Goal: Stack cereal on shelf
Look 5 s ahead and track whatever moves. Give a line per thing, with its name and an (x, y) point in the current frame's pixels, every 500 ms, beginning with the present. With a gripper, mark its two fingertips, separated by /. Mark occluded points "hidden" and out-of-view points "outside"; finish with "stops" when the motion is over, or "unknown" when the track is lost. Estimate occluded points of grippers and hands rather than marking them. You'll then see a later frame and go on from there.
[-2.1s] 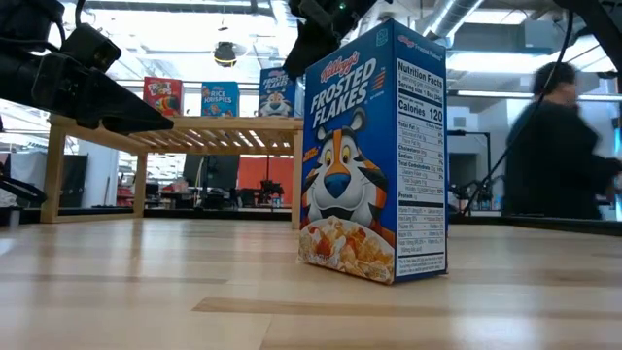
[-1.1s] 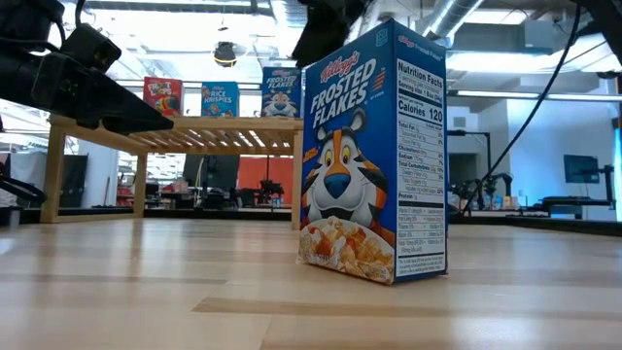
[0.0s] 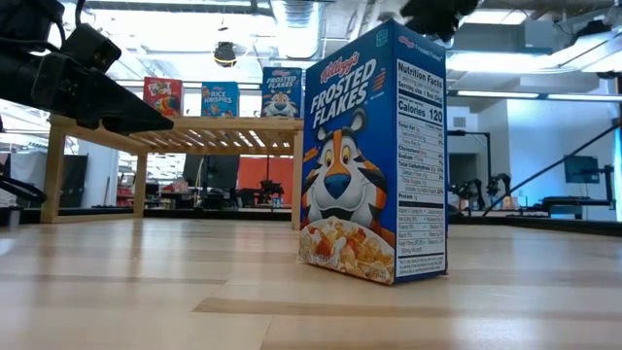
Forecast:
robot's right gripper: (399, 15)/(396, 36) (407, 78)/(411, 98) (405, 128)/(414, 144) (403, 126)/(413, 143) (400, 116)/(412, 137) (400, 125)/(418, 151) (399, 156)/(418, 174) (396, 157)/(410, 170) (390, 146)/(399, 156) (373, 100)/(382, 113) (353, 60)/(361, 77)

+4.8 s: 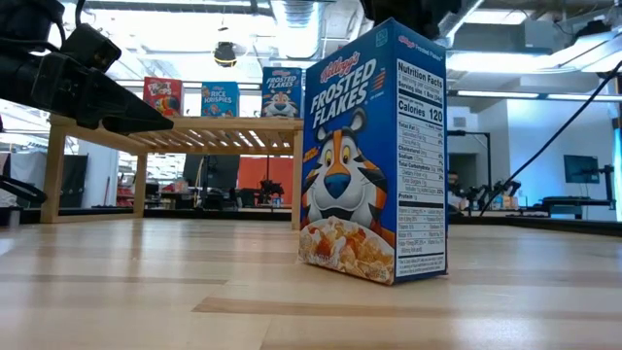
red Froot Loops box: hidden (353, 80) (351, 81) (335, 63) (312, 36) (292, 9) (280, 0) (270, 12) (264, 18) stops
robot's left gripper: (173, 124)/(162, 118) (173, 124)/(162, 118) (173, 123)/(161, 116) (174, 126)/(149, 114) (175, 126)/(157, 115) (181, 93)/(167, 51) (183, 23)/outside (218, 42)/outside (238, 49)/outside (258, 37)/outside (278, 23)/outside
robot's right gripper: (357, 69)/(365, 85) (351, 57)/(360, 75) (351, 59)/(359, 76) (328, 30)/(335, 51) (315, 2)/(319, 25) outside outside outside outside/(279, 6) stops

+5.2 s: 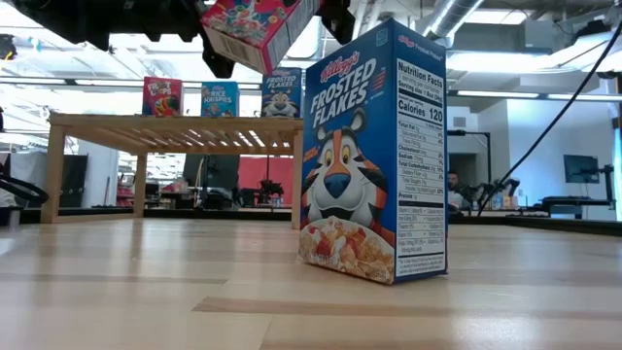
red Froot Loops box: (264, 19) (262, 17) (262, 17) (249, 12) (204, 7) (182, 26) (165, 51) (148, 76) (147, 83) (142, 84) (137, 86)
robot's left gripper: (277, 20)/outside (275, 14)/outside (275, 14)/outside (265, 6)/outside outside (176, 40)/(179, 30) (151, 60)/(161, 57) (145, 75)/(157, 74) (144, 85)/(156, 83) (143, 90)/(156, 89) (135, 92)/(156, 89)
robot's right gripper: outside/(280, 4) outside/(280, 4) outside/(280, 8) outside outside outside outside stops

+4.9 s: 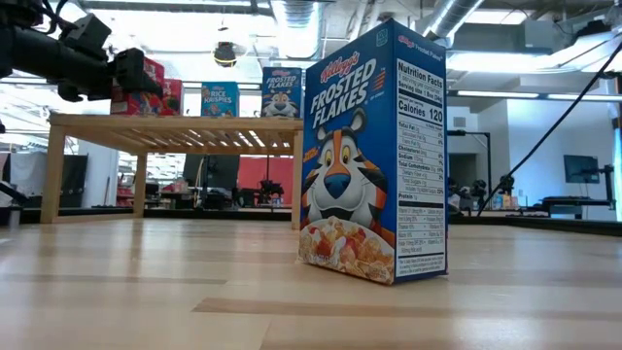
robot's left gripper: (137, 92)/(156, 89) (140, 74)/(159, 67) (127, 36)/(146, 26) (143, 11)/outside (143, 68)/(150, 51) (141, 102)/(153, 89) (133, 104)/(150, 92) (128, 103)/(147, 93) (127, 77)/(143, 60) (112, 45)/(128, 23) (113, 67)/(137, 56)

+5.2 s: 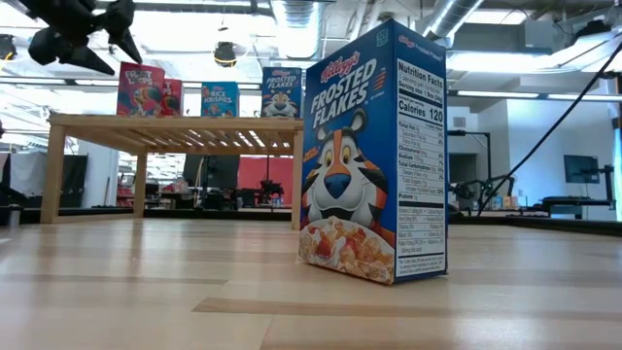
red Froot Loops box: (141, 89) (141, 89) (141, 89) (141, 90) (143, 90) (144, 90) (144, 90) (147, 91) (155, 91) stops
robot's left gripper: (116, 71)/(140, 63) (112, 71)/(138, 65) (113, 58)/(139, 52) (94, 64)/(123, 64) (95, 70)/(124, 70) (90, 56)/(120, 56) (85, 76)/(115, 77) (95, 81)/(125, 84) (104, 79)/(134, 82) (101, 52)/(129, 51) (133, 67)/(155, 61)

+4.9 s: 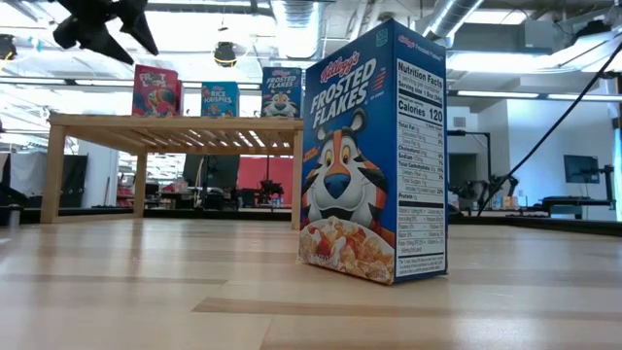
robot's left gripper: (135, 63)/(156, 56) (125, 72)/(147, 68) (114, 73)/(138, 74) (117, 75)/(141, 71) (118, 79)/(143, 79) (111, 78)/(138, 82) (110, 81)/(135, 86) (128, 77)/(151, 74) (156, 55)/(172, 41) (150, 72)/(168, 58) (157, 86)/(177, 77)
robot's right gripper: outside outside outside outside outside outside outside outside outside outside/(339, 7) outside/(340, 6)

